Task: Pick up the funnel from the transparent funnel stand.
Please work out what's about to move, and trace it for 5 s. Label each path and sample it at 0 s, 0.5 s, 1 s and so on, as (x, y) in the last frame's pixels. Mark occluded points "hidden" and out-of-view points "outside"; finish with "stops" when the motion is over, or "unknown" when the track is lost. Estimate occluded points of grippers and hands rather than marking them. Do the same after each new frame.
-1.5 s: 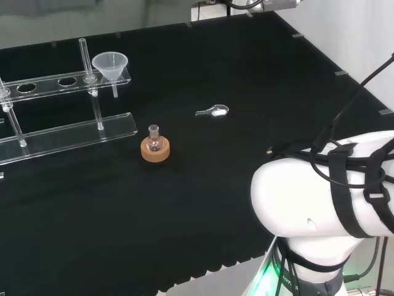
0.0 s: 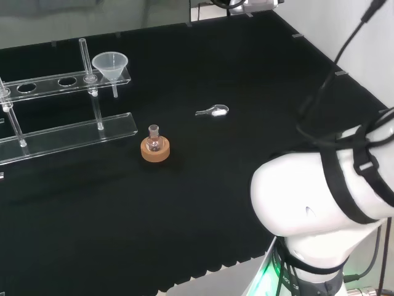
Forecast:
robot's hand: outside outside outside (115, 13) (105, 31) (97, 45) (90, 52) (87, 59) (89, 64) (95, 68) (101, 66)

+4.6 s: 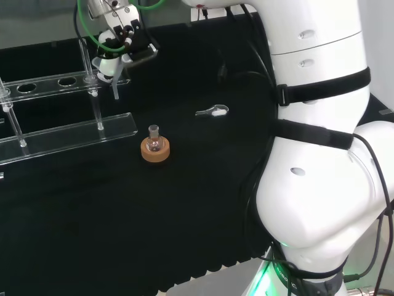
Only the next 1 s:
translucent plastic funnel: (111, 70) (111, 64) (111, 58)
robot's hand: (97, 68) (102, 66) (101, 57)

